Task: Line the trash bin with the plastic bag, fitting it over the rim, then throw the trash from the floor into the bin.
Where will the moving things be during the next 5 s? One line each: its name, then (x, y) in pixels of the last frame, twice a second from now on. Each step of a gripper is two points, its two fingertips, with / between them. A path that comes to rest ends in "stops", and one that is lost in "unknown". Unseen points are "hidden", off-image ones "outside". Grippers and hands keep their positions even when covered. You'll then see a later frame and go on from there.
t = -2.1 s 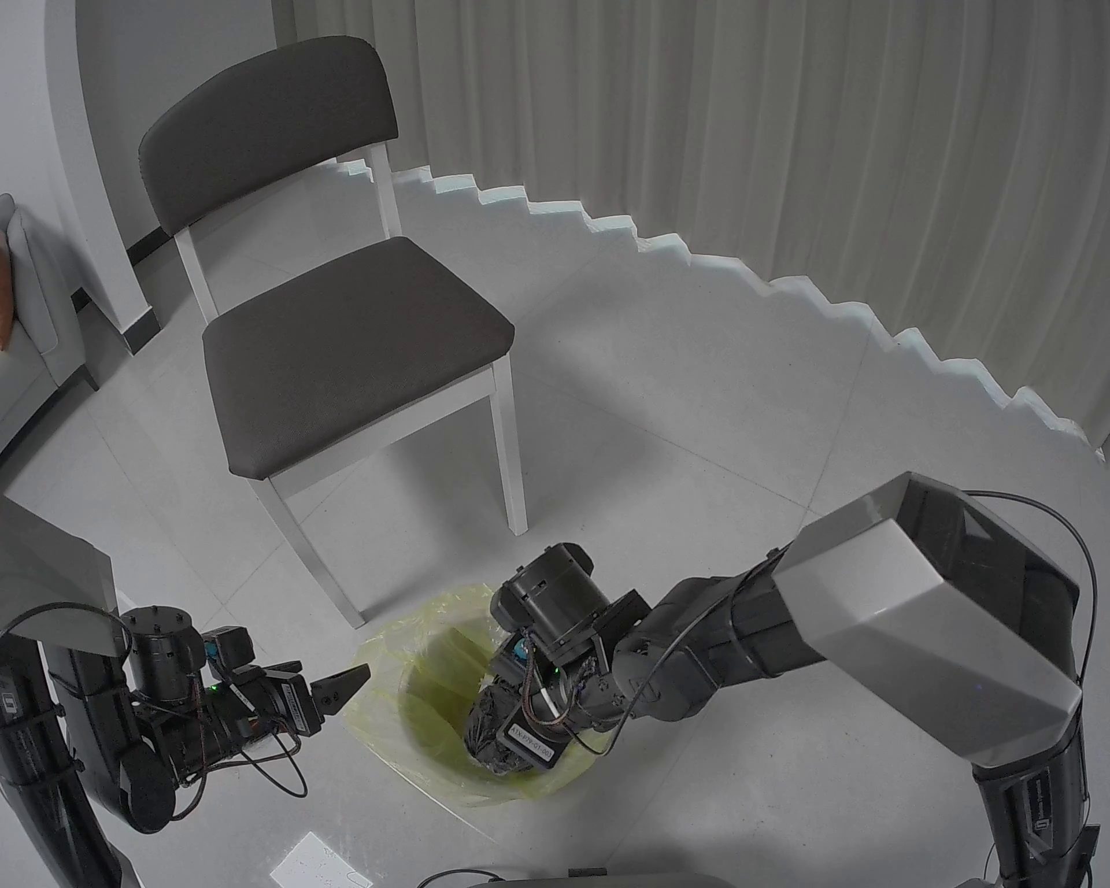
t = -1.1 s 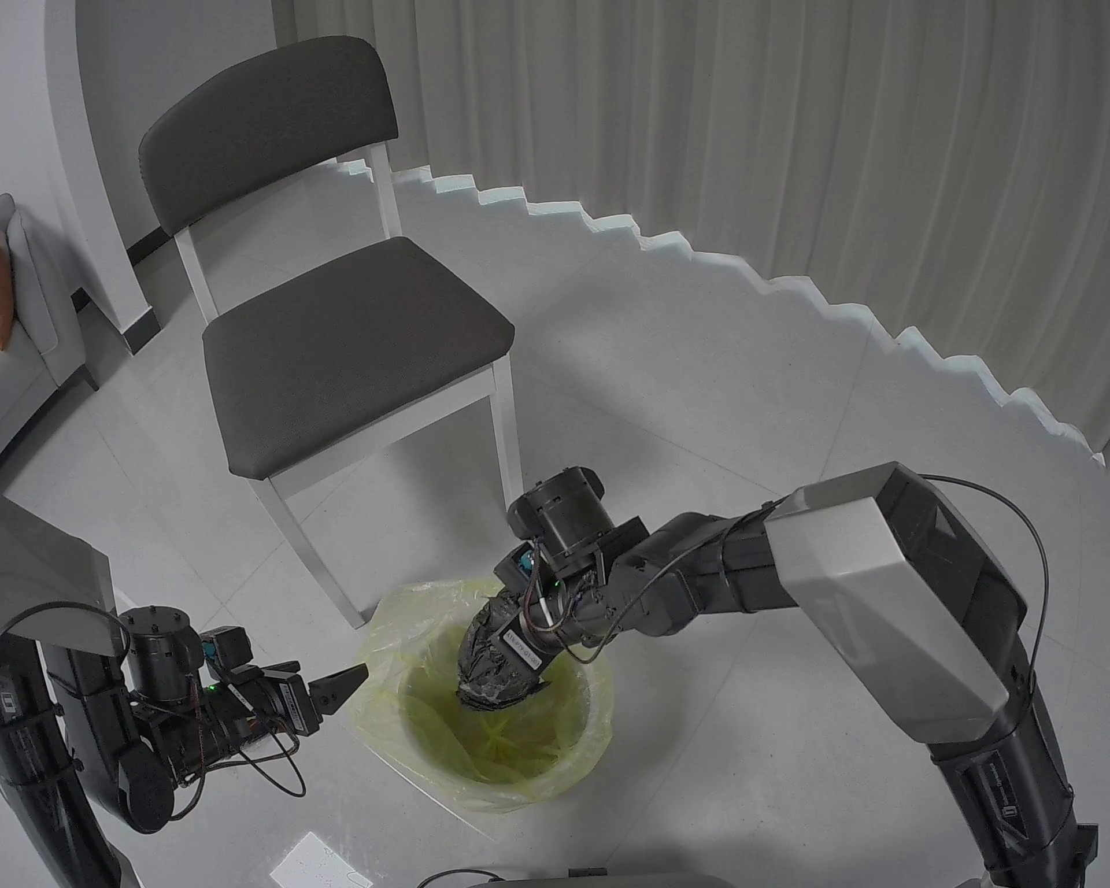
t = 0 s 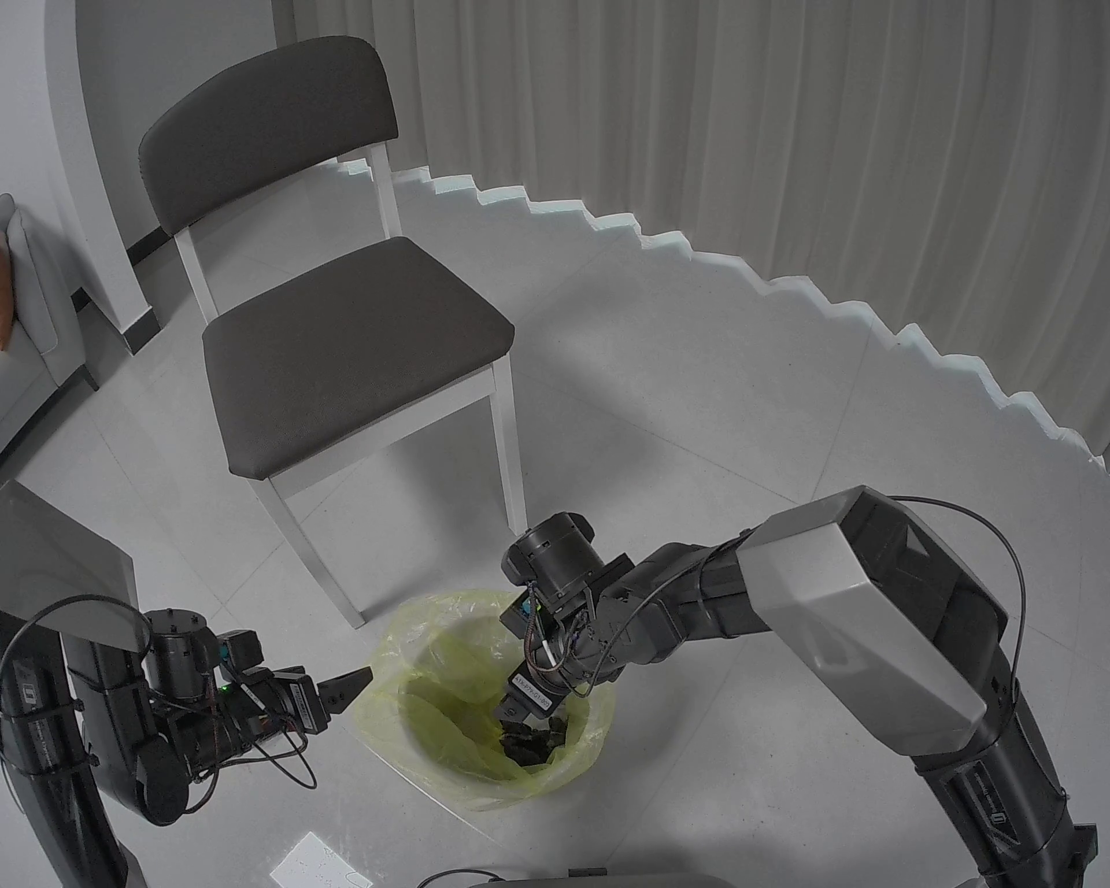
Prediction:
robot's left gripper: (306, 675)/(371, 680) (319, 672)/(381, 673) (335, 674)/(393, 678) (366, 677)/(369, 677) (379, 662)/(382, 662) (397, 643)/(400, 643) (398, 640)/(401, 640) (389, 637)/(405, 637) (339, 634)/(401, 632) (307, 625)/(371, 625) (299, 629)/(363, 630)
robot's right gripper: (499, 709)/(553, 650) (518, 685)/(578, 622) (563, 652)/(628, 588) (576, 646)/(641, 584) (590, 644)/(655, 584) (593, 639)/(658, 580) (600, 639)/(664, 581) (608, 643)/(673, 587) (608, 644)/(673, 588) (581, 627)/(645, 578) (543, 628)/(604, 588)

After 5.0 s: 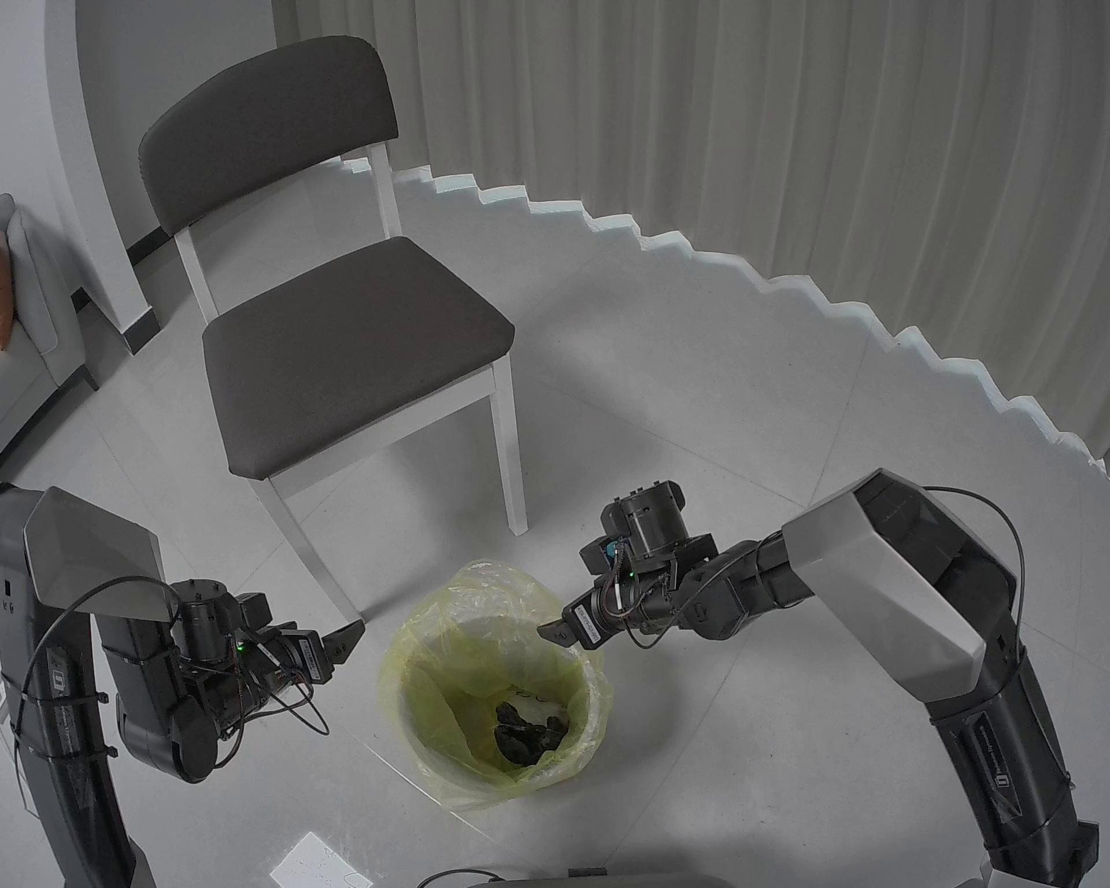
robot's left gripper: (299, 629)/(363, 630) (300, 635)/(364, 637) (300, 638)/(365, 640) (302, 640)/(367, 642) (302, 645)/(367, 648) (303, 646)/(368, 648) (302, 646)/(367, 649) (302, 645)/(367, 647) (296, 633)/(362, 635) (244, 561)/(312, 558) (153, 528)/(217, 521)
robot's right gripper: (543, 628)/(604, 588) (560, 637)/(598, 612) (594, 620)/(597, 619) (601, 615)/(604, 614) (561, 613)/(619, 579) (553, 633)/(595, 607) (578, 619)/(581, 617) (589, 605)/(592, 603) (586, 620)/(611, 607) (659, 550)/(734, 515) (878, 490)/(957, 464)

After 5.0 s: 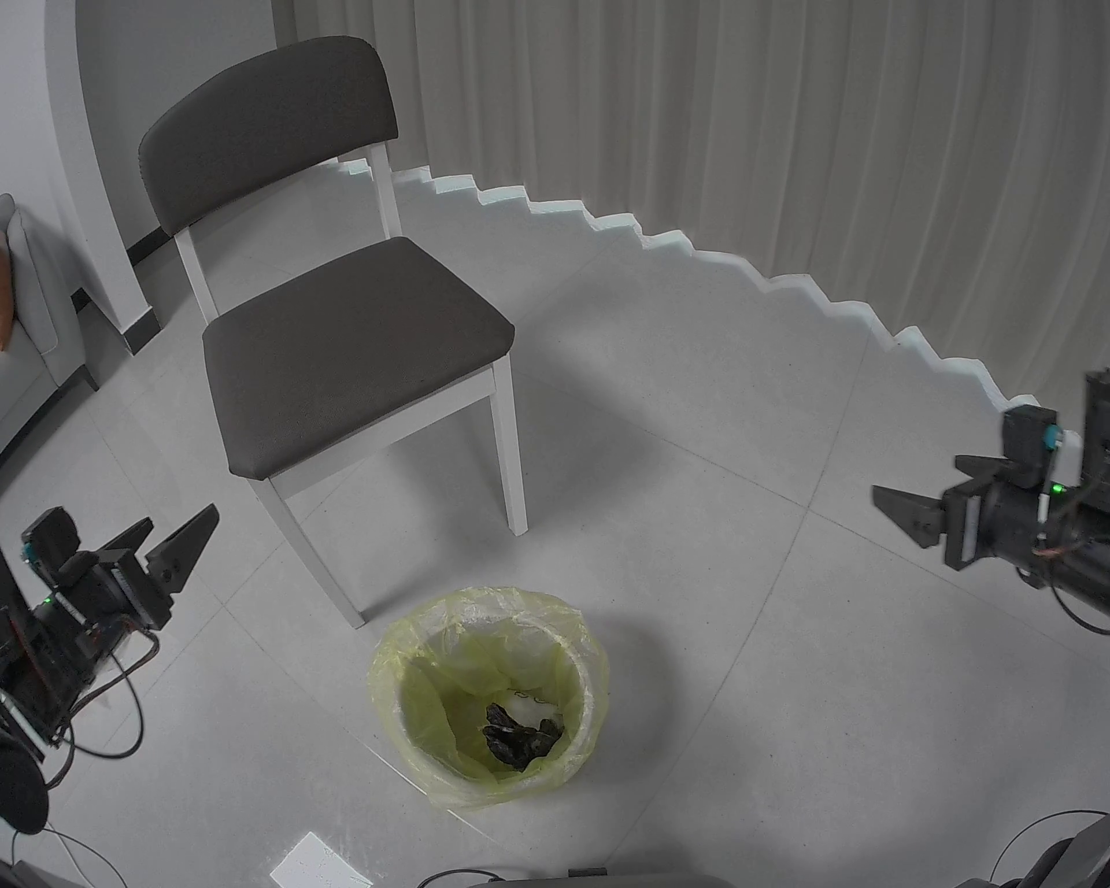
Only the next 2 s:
robot's left gripper: (153, 528)/(217, 521) (77, 622)/(130, 642) (62, 735)/(133, 775) (58, 746)/(138, 787) (57, 745)/(138, 786)
robot's right gripper: (878, 490)/(957, 464) (1059, 610)/outside (1045, 741)/(1105, 704) (1037, 755)/(1102, 704) (1051, 739)/(1109, 704)

